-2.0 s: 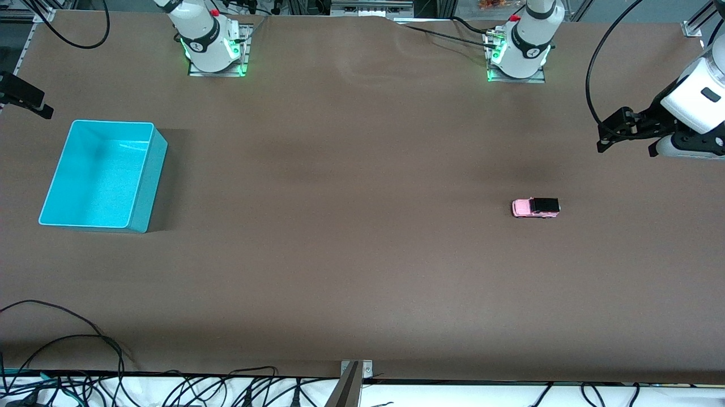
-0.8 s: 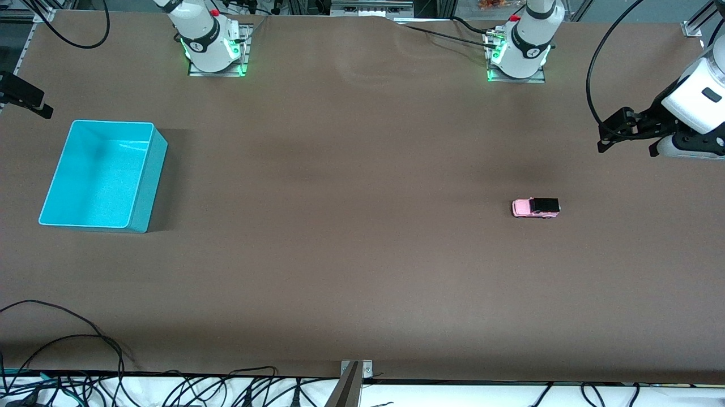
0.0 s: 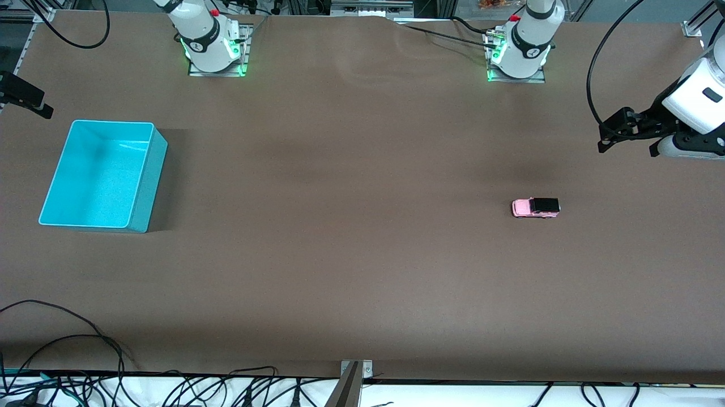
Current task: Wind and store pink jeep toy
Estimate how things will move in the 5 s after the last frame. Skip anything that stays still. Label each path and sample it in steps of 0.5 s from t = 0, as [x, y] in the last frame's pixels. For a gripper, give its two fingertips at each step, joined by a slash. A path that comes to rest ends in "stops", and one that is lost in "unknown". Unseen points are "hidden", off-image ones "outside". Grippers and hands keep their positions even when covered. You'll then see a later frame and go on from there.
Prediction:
robot's left gripper: [602, 147]/[650, 151] [603, 147]/[650, 151] [604, 149]/[651, 152] [595, 163]/[640, 166] [599, 170]/[644, 173] stops

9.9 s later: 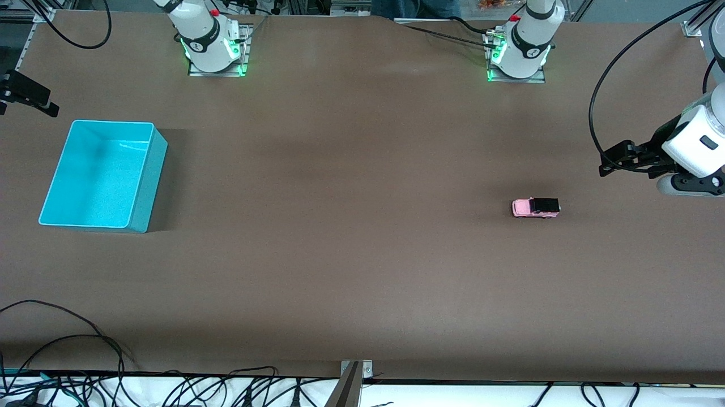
robot's left gripper: [603, 171]/[648, 172] [602, 171]/[647, 173] [588, 167]/[633, 178] [580, 173]/[612, 199] [560, 182]/[581, 211] [555, 175]/[566, 205] [550, 186]/[555, 215] [542, 192]/[546, 219] [540, 198]/[542, 213] [540, 198]/[542, 213] [550, 198]/[552, 213]

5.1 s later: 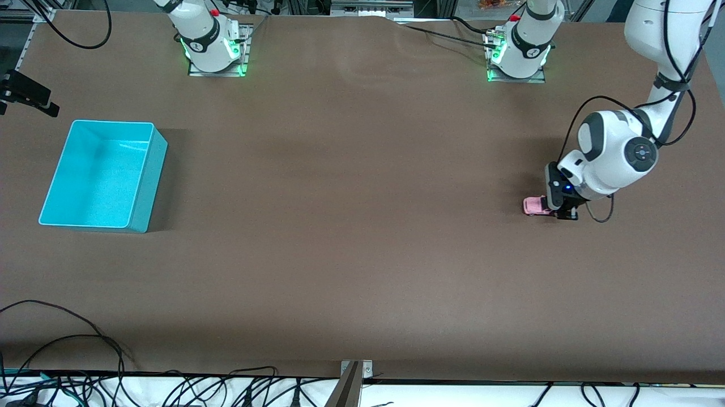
pink toy jeep: [547, 207] [581, 208] [605, 209] [622, 209] [634, 209] [639, 209] [640, 209] [636, 208] [595, 207] [505, 206] [386, 203]
robot's left gripper: [558, 199]/[559, 213] [591, 200]/[593, 215] [613, 201]/[615, 216] [630, 201]/[633, 216] [642, 201]/[645, 216] [647, 201]/[650, 216] [647, 201]/[651, 216] [648, 194]/[652, 220] [664, 193]/[671, 223] [664, 194]/[674, 226] [644, 193]/[657, 226]

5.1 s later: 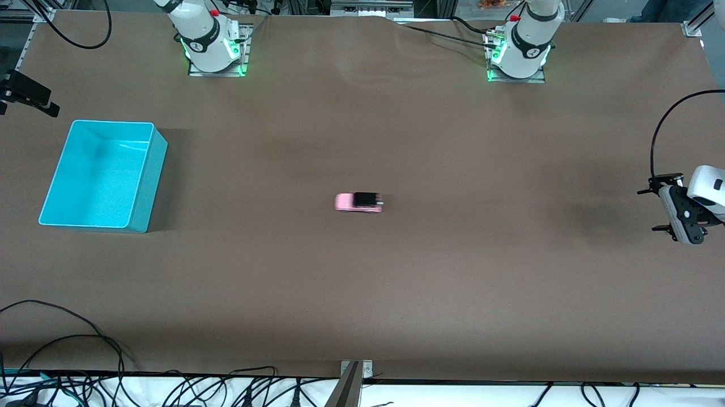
pink toy jeep: [359, 202] [212, 196] [178, 193] stops
robot's left gripper: [639, 191]/[653, 224] [600, 180]/[621, 212] [567, 173]/[596, 201] [553, 164]/[593, 184] [600, 136]/[648, 147] [617, 129]/[668, 135] [619, 128]/[672, 133] [620, 125]/[673, 129] [629, 123]/[682, 126] stops
robot's right gripper: [6, 110]/[55, 112] [6, 110]/[55, 112] [6, 110]/[55, 112] [6, 110]/[55, 112] [5, 111]/[54, 113] [4, 110]/[53, 113] [13, 114]/[62, 115] [19, 117]/[69, 117] [47, 132]/[93, 131] [81, 151]/[123, 149] [102, 162]/[141, 160]

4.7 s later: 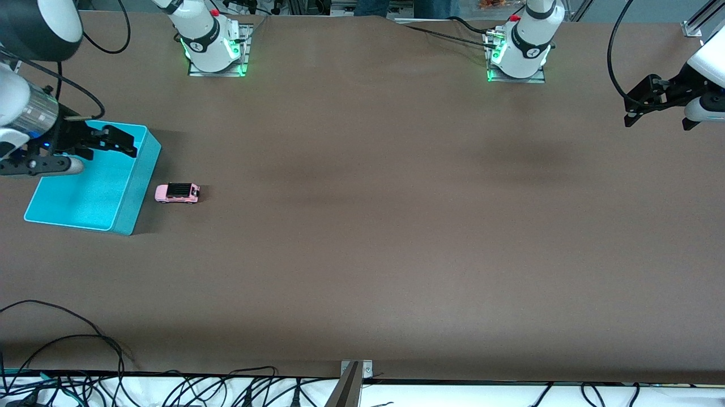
robot's right gripper: [96, 157]/[136, 155] [115, 168]/[153, 165] [139, 177]/[175, 174] [158, 177]/[190, 174] [165, 165]/[195, 171] [166, 161]/[186, 181] [163, 165]/[174, 190] [168, 171]/[173, 198] [172, 173]/[177, 200] [175, 182]/[177, 197] [175, 182]/[177, 197]

